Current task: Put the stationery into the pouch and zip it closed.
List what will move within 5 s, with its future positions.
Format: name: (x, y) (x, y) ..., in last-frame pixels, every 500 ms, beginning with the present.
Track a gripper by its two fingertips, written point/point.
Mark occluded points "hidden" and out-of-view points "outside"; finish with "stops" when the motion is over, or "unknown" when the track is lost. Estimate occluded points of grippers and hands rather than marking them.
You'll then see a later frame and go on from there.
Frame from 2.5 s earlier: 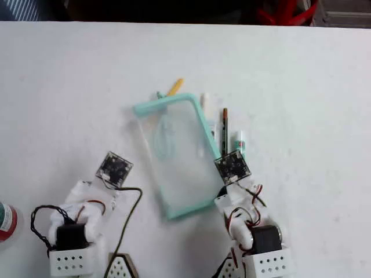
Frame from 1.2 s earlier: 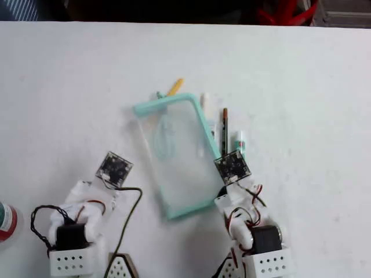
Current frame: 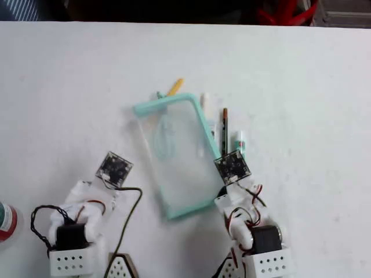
translucent teal zipper pouch: (179, 156) (179, 156) (179, 156) (179, 156) (184, 155) (187, 156) (188, 156) (188, 156) (188, 156) (192, 166) (200, 191)
left gripper: (100, 184)/(105, 187) (100, 184)/(105, 187) (100, 184)/(105, 187) (91, 163)/(99, 165) (100, 141)/(115, 144) (114, 106)/(133, 111) (119, 88)/(145, 95) (118, 92)/(145, 93) (125, 101)/(150, 101) (134, 108)/(158, 113) (155, 134)/(164, 141)
right gripper: (225, 183)/(231, 181) (225, 183)/(231, 181) (225, 183)/(231, 181) (225, 183)/(231, 181) (232, 181)/(238, 179) (236, 180)/(242, 179) stops

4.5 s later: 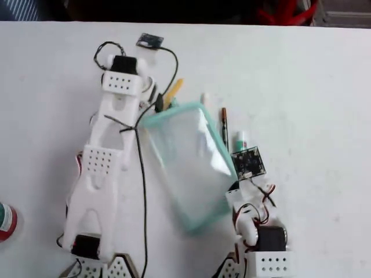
translucent teal zipper pouch: (192, 166) (200, 191) (203, 191) (217, 198) (231, 213) (233, 216) (229, 207) (221, 190) (205, 166) (162, 127) (157, 136)
brown and black marker: (226, 142) (226, 142) (225, 142) (224, 142) (224, 142) (224, 142) (224, 142) (224, 142) (224, 140) (223, 133) (223, 133)
light blue correction tape: (212, 134) (212, 134) (212, 134) hidden (212, 134) (212, 134) (212, 134) (212, 134) (210, 134) (205, 130) (205, 130)
left gripper: (134, 108)/(158, 113) (155, 134)/(164, 141) (163, 136)/(170, 142) (204, 155)/(209, 162) (229, 182)/(232, 189) (226, 188)/(229, 195) (215, 177)/(219, 184) (198, 153)/(203, 160) (179, 130)/(185, 137) (155, 113)/(160, 119) (151, 117)/(157, 124)
right gripper: (239, 180)/(245, 178) (239, 180)/(245, 178) (239, 179)/(245, 177) (253, 173)/(259, 172) (270, 166)/(277, 166) stops

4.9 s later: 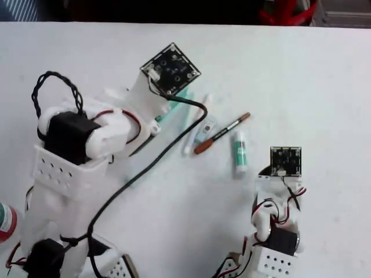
translucent teal zipper pouch: (157, 134) (155, 143) (144, 147) (146, 145) (153, 142) (157, 142) (156, 142) (155, 142) (154, 143) (157, 143) (159, 145)
left gripper: (151, 116)/(157, 123) (146, 124)/(153, 130) (126, 137)/(133, 143) (130, 135)/(136, 141) (142, 125)/(149, 130) (148, 125)/(154, 130) (145, 126)/(152, 132) (142, 129)/(149, 134) (139, 131)/(146, 137) (136, 132)/(143, 138) (134, 132)/(141, 137)
right gripper: (271, 166)/(278, 166) (271, 166)/(278, 166) (269, 162)/(275, 161) (248, 142)/(257, 138) (190, 115)/(209, 102) (161, 103)/(183, 86) (152, 109)/(163, 101) (153, 109)/(159, 105) (159, 105)/(165, 102) (177, 94)/(182, 92) (183, 99)/(192, 92)

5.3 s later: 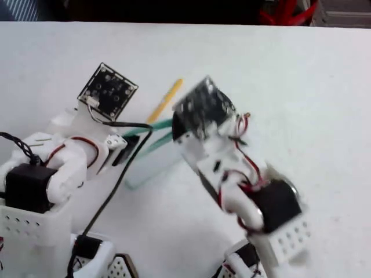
translucent teal zipper pouch: (159, 148) (158, 148) (152, 145) (150, 147) (153, 148) (152, 144) (148, 136) (153, 140) (159, 144) (164, 148) (156, 156)
left gripper: (133, 132)/(140, 137) (133, 137)/(140, 142) (133, 137)/(140, 142) (132, 137)/(139, 142) (127, 131)/(136, 136) (107, 119)/(129, 126) (77, 110)/(125, 124) (70, 134)/(117, 145) (63, 158)/(108, 166) (56, 182)/(99, 187) (80, 168)/(112, 185)
right gripper: (175, 112)/(189, 100) (179, 149)/(197, 118) (160, 120)/(172, 71) (154, 124)/(158, 91) (164, 131)/(164, 120) (173, 131)/(175, 122) (169, 130)/(171, 122) (176, 138)/(179, 130) (184, 147)/(186, 139) (191, 155)/(194, 148) (181, 164)/(182, 156)

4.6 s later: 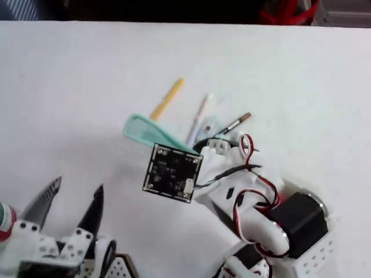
translucent teal zipper pouch: (164, 148) (154, 159) (152, 170) (148, 194) (148, 191) (148, 181) (113, 161) (77, 141) (50, 124) (53, 123) (57, 122)
left gripper: (61, 177)/(103, 184) (85, 166)/(114, 185) (95, 168)/(129, 197) (110, 170)/(138, 213) (130, 183)/(145, 212) (129, 178)/(135, 203) (97, 164)/(104, 180) (66, 149)/(73, 158) (41, 138)/(49, 139) (45, 136)/(53, 137) (48, 134)/(56, 136)
right gripper: (191, 156)/(194, 148) (179, 166)/(180, 158) (178, 179)/(177, 165) (174, 202)/(170, 187) (173, 199)/(168, 183) (177, 202)/(177, 136) (178, 163)/(183, 117) (178, 124)/(190, 98) (176, 94)/(193, 84) (165, 101)/(184, 92) (154, 108)/(176, 100)

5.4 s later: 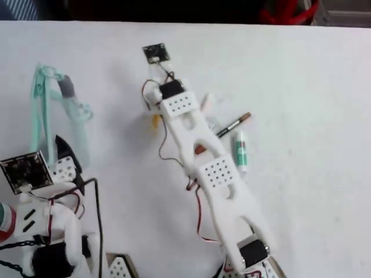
translucent teal zipper pouch: (57, 122) (55, 116) (129, 122) (149, 124) (156, 128) (159, 129) (160, 131) (161, 133) (162, 136) (158, 132) (155, 129)
yellow pen: (160, 104) (170, 100) (206, 38) (202, 36) (146, 49) (129, 62) (133, 66) (139, 68) (146, 69) (132, 91) (122, 109)
left gripper: (48, 134)/(56, 136) (46, 130)/(55, 131) (118, 130)/(127, 133) (136, 131)/(145, 136) (141, 134)/(149, 139) (142, 135)/(150, 140) (138, 134)/(153, 141) (133, 132)/(156, 143) (129, 130)/(159, 145) (125, 130)/(158, 141) (123, 131)/(157, 138)
right gripper: (158, 108)/(165, 105) (166, 100)/(173, 98) (200, 37)/(212, 33) (199, 74)/(212, 66) (147, 79)/(158, 70) (131, 78)/(140, 70) (135, 80)/(144, 73) (141, 82)/(150, 76) (148, 85)/(156, 79) (134, 105)/(142, 99) (123, 122)/(132, 115)

